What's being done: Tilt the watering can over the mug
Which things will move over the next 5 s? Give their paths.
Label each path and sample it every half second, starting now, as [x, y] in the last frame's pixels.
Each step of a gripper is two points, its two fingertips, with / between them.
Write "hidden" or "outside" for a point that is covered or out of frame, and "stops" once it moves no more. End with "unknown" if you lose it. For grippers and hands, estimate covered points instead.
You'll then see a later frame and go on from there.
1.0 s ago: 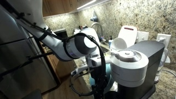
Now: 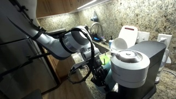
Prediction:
teal watering can: [106, 78] [107, 78] [108, 78] [109, 78] [109, 78] [109, 78] [109, 78] [108, 77] [108, 76] [107, 77] [106, 77]
gripper: [108, 91]/[108, 91] [108, 92]/[108, 91] [108, 92]/[109, 91] [109, 90]/[109, 89] [105, 88]/[105, 87] [105, 88]/[106, 88] [104, 90]/[106, 86] [101, 92]/[106, 83] [98, 91]/[104, 82] [91, 90]/[97, 82] [90, 84]/[93, 79]

